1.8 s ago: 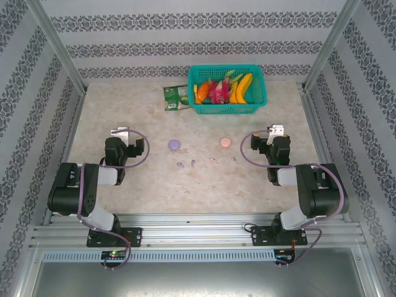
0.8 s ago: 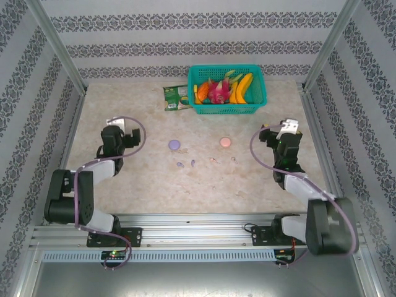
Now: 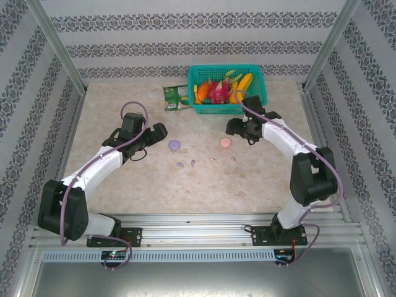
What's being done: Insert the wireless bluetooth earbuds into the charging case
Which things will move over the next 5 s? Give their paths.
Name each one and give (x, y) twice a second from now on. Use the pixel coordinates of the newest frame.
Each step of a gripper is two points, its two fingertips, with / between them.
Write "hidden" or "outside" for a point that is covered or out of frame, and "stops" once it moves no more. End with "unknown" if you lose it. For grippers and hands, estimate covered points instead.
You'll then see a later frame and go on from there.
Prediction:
pink round charging case: (225, 142) (225, 142) (225, 142) (225, 142) (225, 142) (225, 142) (225, 142) (225, 142) (225, 142) (223, 139) (219, 133)
robot's left gripper: (145, 140)/(163, 131) (152, 142)/(170, 133) (154, 143)/(172, 135) (157, 141)/(175, 133) (158, 141)/(176, 133) (159, 141)/(177, 134) (160, 141)/(178, 134) (162, 141)/(180, 134) (163, 141)/(181, 134) (168, 142)/(186, 135) (191, 145)/(205, 141)
robot's right gripper: (231, 131)/(247, 135) (221, 139)/(237, 140) (220, 140)/(235, 140) (220, 143)/(234, 142) (219, 143)/(232, 143) (219, 144)/(232, 144) (219, 144)/(232, 144) (219, 144)/(231, 144) (219, 143)/(231, 143) (219, 143)/(229, 145) (216, 128)/(223, 135)

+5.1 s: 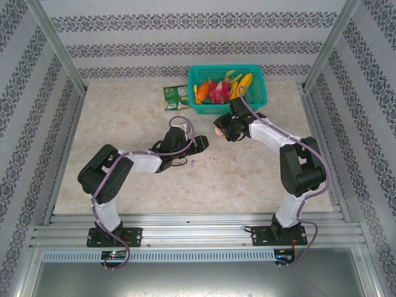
pink round charging case: (219, 131) (218, 131) (228, 135) (226, 141) (225, 145) (226, 145) (226, 145) (226, 145) (226, 145) (224, 144) (223, 143)
robot's left gripper: (195, 145)/(207, 141) (206, 136)/(214, 133) (200, 133)/(210, 132) (186, 136)/(199, 134) (181, 142)/(195, 138) (180, 141)/(196, 137) (178, 137)/(195, 132) (177, 138)/(194, 132) stops
robot's right gripper: (217, 126)/(223, 134) (217, 126)/(222, 135) (225, 132)/(232, 138) (220, 140)/(230, 141) (220, 147)/(232, 143) (219, 142)/(235, 142) (217, 139)/(231, 148) (217, 140)/(229, 150) (218, 140)/(230, 150) (218, 138)/(230, 146) (217, 139)/(230, 143)

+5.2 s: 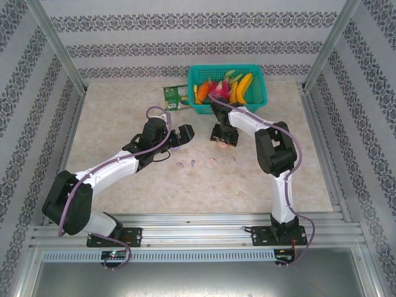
pink round charging case: (223, 143) (219, 143) (218, 143) (218, 143) (218, 143) (218, 143) (218, 143) (218, 143) (219, 143) (219, 142) (218, 135)
robot's left gripper: (175, 137)/(192, 131) (175, 137)/(191, 130) (174, 138)/(191, 131) (174, 138)/(191, 131) (174, 138)/(191, 131) (174, 138)/(191, 131) (174, 138)/(191, 131) (174, 138)/(191, 131) (174, 138)/(191, 130) (177, 140)/(194, 133) (191, 138)/(204, 133)
robot's right gripper: (217, 141)/(230, 145) (214, 141)/(225, 142) (213, 143)/(227, 141) (211, 135)/(227, 141) (212, 140)/(227, 146) (211, 141)/(225, 145) (212, 142)/(225, 145) (213, 143)/(226, 146) (215, 143)/(226, 145) (215, 143)/(224, 146) (215, 131)/(222, 138)

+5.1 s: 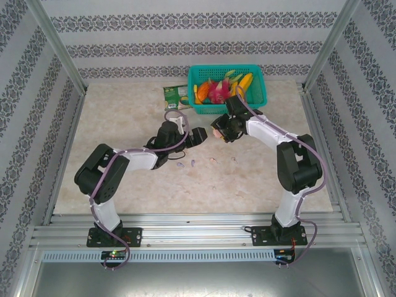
robot's left gripper: (195, 137)/(207, 133) (207, 135)/(216, 133) (212, 132)/(219, 130) (216, 130)/(220, 128) (218, 129)/(221, 128) (217, 132)/(219, 131) (216, 132)/(217, 132) (215, 138)/(217, 137) stops
robot's right gripper: (214, 129)/(221, 136) (214, 124)/(219, 133) (214, 125)/(219, 134) (215, 124)/(219, 133) (216, 123)/(222, 133) (229, 110)/(235, 125) (233, 135)/(243, 143) (226, 131)/(235, 137) (220, 135)/(228, 140) (225, 134)/(233, 140) (227, 128)/(234, 137)

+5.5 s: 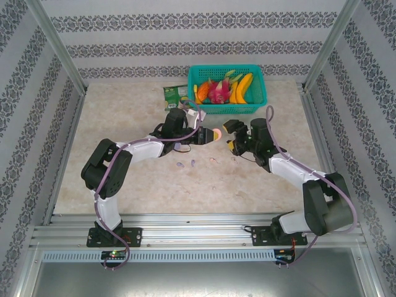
pink round charging case: (216, 134) (217, 135) (217, 135) (218, 135) (217, 138) (215, 155) (212, 171) (210, 181) stops
pink earbud: (213, 160) (213, 160) (213, 160) (213, 160) (214, 157) (215, 141) (216, 125) (217, 116) stops
robot's left gripper: (215, 136)/(217, 136) (216, 137)/(218, 137) (217, 136)/(219, 137) (217, 136)/(219, 136) (217, 136)/(219, 136) (216, 135)/(220, 136) (210, 129)/(215, 130) (188, 131)/(201, 131) (176, 137)/(193, 135) (179, 109)/(197, 106) (182, 95)/(199, 90)
robot's right gripper: (224, 126)/(227, 141) (218, 126)/(221, 140) (217, 125)/(219, 138) (216, 126)/(218, 136) (216, 126)/(218, 135) (216, 126)/(218, 134) (227, 128)/(230, 137) (222, 147)/(233, 156) (223, 146)/(237, 153) (228, 126)/(241, 135) (231, 129)/(244, 140)

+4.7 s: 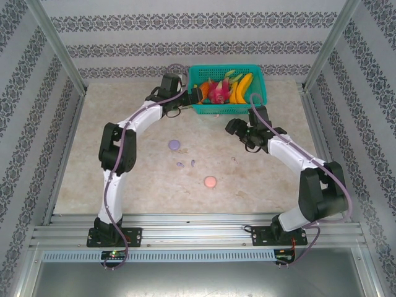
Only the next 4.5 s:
teal basket of fruit: (227, 89) (227, 89) (241, 89) (251, 90) (252, 90) (252, 90) (259, 90) (262, 90) stops
robot's left gripper: (182, 100)/(199, 96) (186, 94)/(201, 88) (205, 95)/(218, 88) (217, 95)/(229, 88) (212, 94)/(226, 88) (216, 95)/(229, 89) (226, 95)/(238, 89) (218, 96)/(231, 90) (217, 101)/(229, 96) (217, 106)/(229, 100)
robot's right gripper: (230, 128)/(243, 138) (232, 130)/(245, 140) (238, 136)/(251, 147) (246, 137)/(259, 149) (245, 138)/(259, 148) (245, 141)/(258, 151) (247, 146)/(260, 156) (247, 146)/(261, 156) (248, 145)/(261, 155) (250, 145)/(264, 155)

